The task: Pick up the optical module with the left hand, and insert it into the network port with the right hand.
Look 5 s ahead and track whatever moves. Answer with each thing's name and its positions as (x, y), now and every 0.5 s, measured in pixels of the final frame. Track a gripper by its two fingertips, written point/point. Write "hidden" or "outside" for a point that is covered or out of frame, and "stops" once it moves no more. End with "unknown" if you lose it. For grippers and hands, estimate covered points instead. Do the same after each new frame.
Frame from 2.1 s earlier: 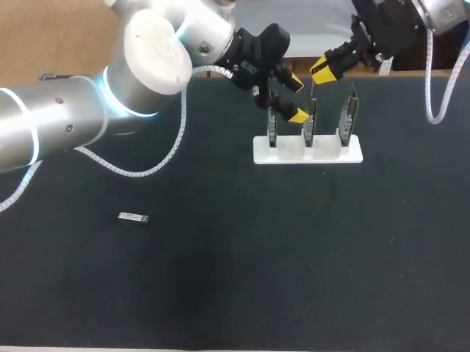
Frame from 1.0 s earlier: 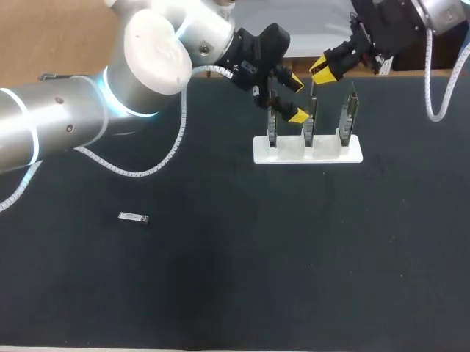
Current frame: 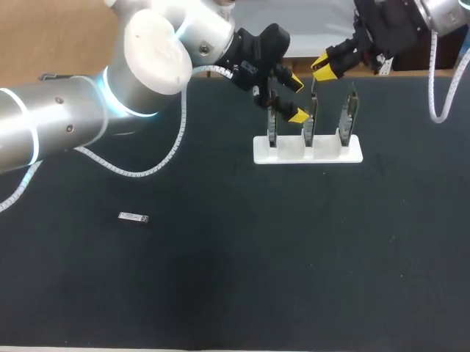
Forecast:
silver optical module: (314, 84) (314, 85) (314, 87) (314, 88) (314, 88) (314, 88) (314, 88) (314, 88) (313, 91) (313, 95) (313, 96)
robot's right gripper: (316, 76)/(314, 71) (316, 78)/(315, 73) (315, 82)/(314, 77) (314, 86)/(313, 81) (315, 83)/(311, 65) (321, 75)/(316, 54) (315, 67)/(315, 67) (315, 71)/(315, 71) (315, 75)/(315, 75) (316, 83)/(316, 83) (314, 77)/(314, 77)

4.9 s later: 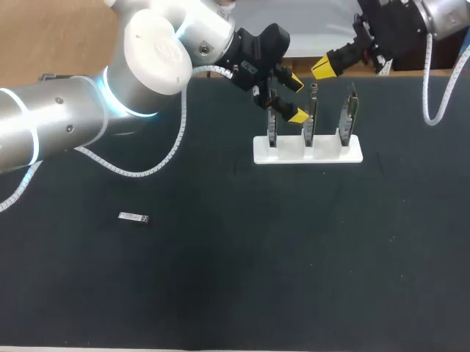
robot's right gripper: (315, 75)/(315, 75) (313, 81)/(313, 81) (313, 86)/(313, 86) (313, 89)/(313, 89) (311, 82)/(311, 82) (342, 68)/(342, 68) (364, 83)/(364, 83) (375, 90)/(375, 90) (375, 88)/(375, 88) (373, 87)/(373, 87) (374, 92)/(369, 81)

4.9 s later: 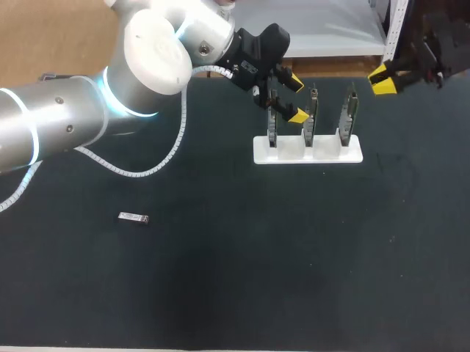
robot's left gripper: (300, 90)/(304, 118) (300, 88)/(304, 116) (291, 58)/(296, 90) (221, 65)/(221, 104) (139, 98)/(136, 139) (117, 130)/(107, 169) (123, 165)/(115, 204) (127, 188)/(117, 226) (132, 197)/(121, 233) (131, 203)/(121, 240) (128, 219)/(125, 230)
robot's right gripper: (373, 89)/(370, 83) (377, 100)/(366, 74) stops

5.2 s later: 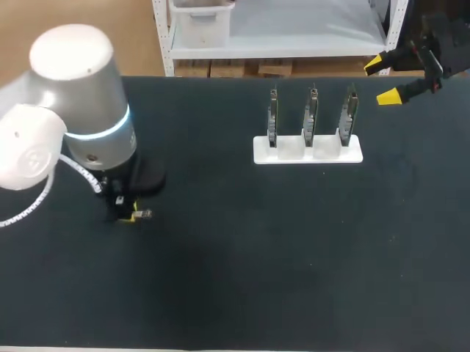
silver optical module: (137, 214) (159, 135) (212, 65) (262, 50) (289, 45) (308, 45) (326, 49) (344, 53) (354, 61) (359, 67) (362, 68)
robot's left gripper: (130, 215)/(129, 220) (152, 138)/(152, 144) (208, 69)/(209, 74) (260, 53)/(261, 58) (287, 49)/(287, 54) (307, 51)/(308, 56) (329, 56)/(329, 61) (344, 61)/(345, 65) (354, 70)/(355, 74) (357, 74)/(358, 78) (361, 76)/(362, 80)

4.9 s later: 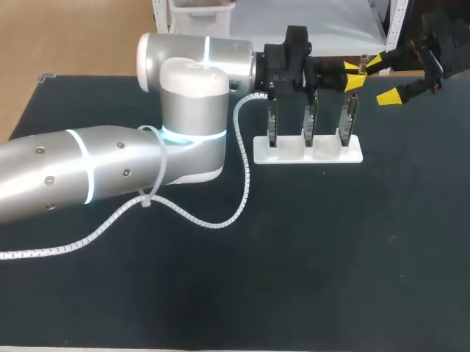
robot's right gripper: (377, 100)/(366, 73) (377, 100)/(366, 73) (377, 100)/(366, 73) (377, 100)/(366, 73) (377, 100)/(366, 73) (379, 83)/(371, 58) (377, 70)/(367, 43) (370, 72)/(360, 47) (368, 73)/(357, 48) (364, 70)/(356, 53) (360, 64)/(359, 60)

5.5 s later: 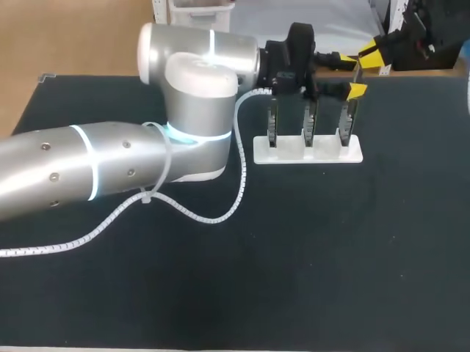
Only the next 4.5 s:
silver optical module: (360, 70) (360, 70) (360, 69) (359, 70) (358, 70) (359, 72) (360, 75) (358, 79) (356, 82) (355, 84)
robot's left gripper: (355, 68)/(363, 89) (342, 69)/(352, 99) (343, 74)/(352, 103) (338, 77)/(348, 105) (336, 86)/(345, 114) (336, 89)/(344, 116) stops
robot's right gripper: (360, 63)/(359, 59) (362, 62)/(360, 58) (361, 61)/(360, 57) (361, 61)/(360, 57) (360, 62)/(359, 58) (360, 62)/(358, 58) (360, 63)/(359, 59) (360, 70)/(358, 66) (358, 74)/(356, 70) (357, 75)/(355, 71)

